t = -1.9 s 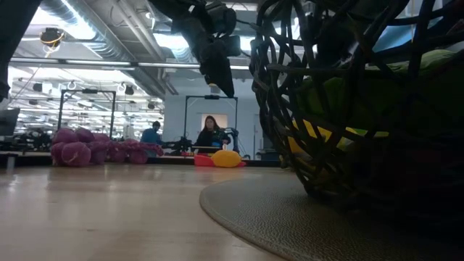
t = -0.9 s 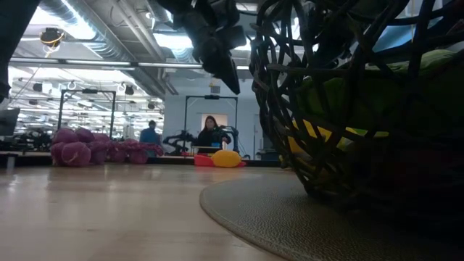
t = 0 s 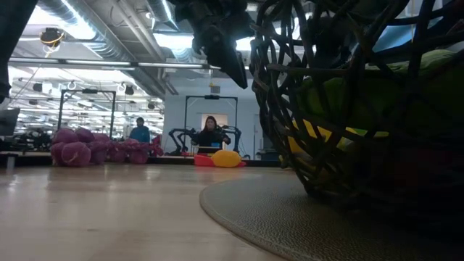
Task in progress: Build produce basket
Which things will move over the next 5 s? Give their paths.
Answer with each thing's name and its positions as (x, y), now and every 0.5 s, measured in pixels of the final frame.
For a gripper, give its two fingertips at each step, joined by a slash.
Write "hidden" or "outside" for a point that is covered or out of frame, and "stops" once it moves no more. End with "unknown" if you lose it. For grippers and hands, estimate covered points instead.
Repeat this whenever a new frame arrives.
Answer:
robot's left gripper: (248, 83)/(245, 81) (251, 79)/(248, 77) (253, 76)/(249, 74) (253, 76)/(249, 74) (254, 76)/(250, 74) (270, 64)/(267, 63) stops
robot's right gripper: (307, 73)/(310, 80) (309, 70)/(308, 81) (309, 73)/(307, 81) (315, 92)/(294, 87) (312, 105)/(296, 100) (311, 104)/(296, 100) (316, 124)/(296, 118) (320, 149)/(298, 142) (319, 150)/(298, 143) (314, 150)/(298, 144) (323, 155)/(305, 152)

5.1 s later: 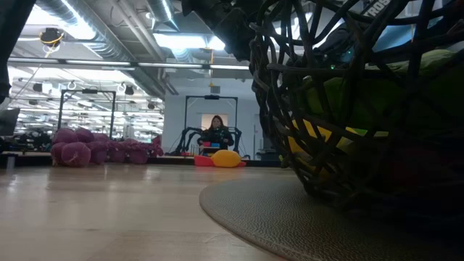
robot's left gripper: (271, 65)/(270, 63) (271, 65)/(270, 62) (271, 65)/(270, 62) (266, 64)/(265, 61) (241, 61)/(239, 57) (243, 40)/(239, 35) (247, 30)/(243, 24) (254, 2)/outside outside outside outside
robot's right gripper: (323, 155)/(305, 152) (319, 154)/(305, 152) (316, 149)/(303, 148) (306, 120)/(298, 124) (299, 68)/(298, 75) (314, 12)/(321, 30) outside/(397, 8) outside outside outside outside

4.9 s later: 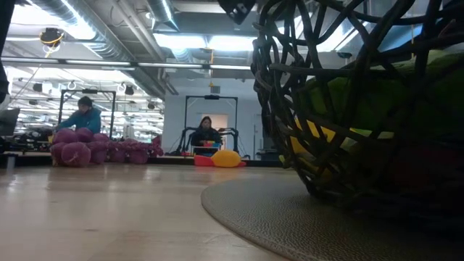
robot's left gripper: outside (252, 28)/(252, 19) (236, 56)/(238, 50) (229, 64)/(231, 59) stops
robot's right gripper: outside outside (329, 3)/(335, 21) (314, 75)/(309, 77) (305, 126)/(293, 125) (302, 146)/(290, 143) (293, 136)/(287, 133) (282, 138)/(292, 135) (300, 146)/(297, 143) (295, 150)/(289, 144) (293, 149)/(286, 144)

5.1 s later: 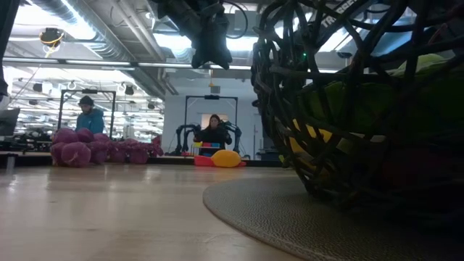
long green vegetable: (294, 162) (294, 162) (294, 162) (294, 162) (294, 162) (294, 162) (294, 162) (294, 162) (294, 161) (293, 160) (284, 145)
robot's right gripper: (292, 149)/(286, 144) (289, 149)/(289, 146) (295, 149)/(296, 147) (292, 157)/(292, 151) (285, 156)/(286, 148) (287, 160)/(286, 153) (289, 161)/(288, 153) (289, 160)/(288, 154) (289, 159)/(288, 155) (287, 155)/(287, 155) (262, 132)/(262, 132)

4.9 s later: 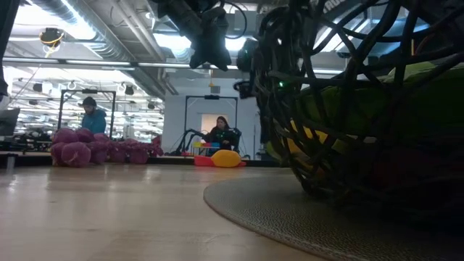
long green vegetable: (283, 153) (288, 115) (299, 74) (350, 36) (434, 9) hidden hidden hidden hidden hidden hidden
robot's left gripper: (229, 67)/(231, 62) (212, 75)/(214, 69) (209, 67)/(209, 61) (217, 52)/(216, 45) (234, 24)/(233, 14) (236, 16)/(234, 4) outside outside outside outside outside
robot's right gripper: (266, 139)/(266, 139) (259, 105)/(259, 105) (277, 54)/(277, 54) outside outside outside outside outside outside outside outside

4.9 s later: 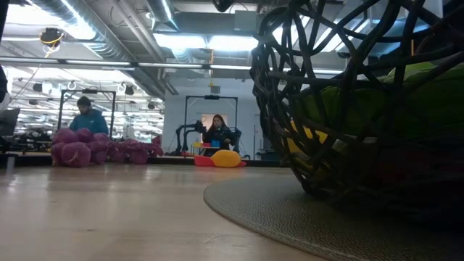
robot's left gripper: outside outside (226, 50)/(226, 43) (200, 80)/(203, 77) (190, 86)/(193, 83) (157, 95)/(162, 95) (130, 123)/(135, 124) (126, 137)/(131, 138) (124, 140)/(129, 141) (123, 146)/(127, 148) (120, 143)/(124, 145)
robot's right gripper: outside outside outside outside/(288, 6) (249, 28)/(250, 32) (246, 44)/(247, 48) stops

